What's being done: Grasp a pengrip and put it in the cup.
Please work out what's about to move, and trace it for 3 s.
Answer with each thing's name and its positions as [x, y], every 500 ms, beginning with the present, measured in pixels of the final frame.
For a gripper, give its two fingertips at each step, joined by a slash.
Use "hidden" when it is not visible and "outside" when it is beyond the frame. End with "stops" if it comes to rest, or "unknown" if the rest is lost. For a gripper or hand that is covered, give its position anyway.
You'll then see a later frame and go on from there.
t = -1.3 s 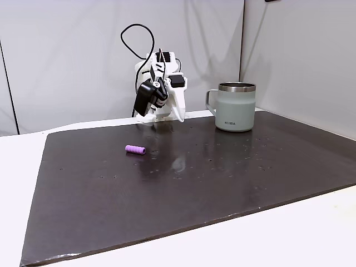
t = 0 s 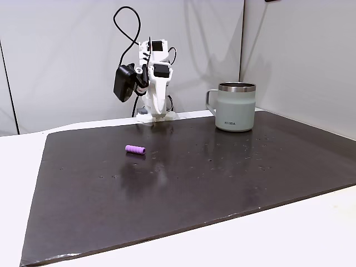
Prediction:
purple pen grip: [135, 150] [135, 150] [135, 150] [135, 150] [136, 150] [138, 136] [204, 72]
white robot gripper: [160, 113]/[160, 113] [151, 131]/[151, 127] [138, 135]/[140, 131] [136, 146]/[137, 142] [133, 157]/[135, 152] [137, 139]/[139, 136] [205, 74]/[202, 73]

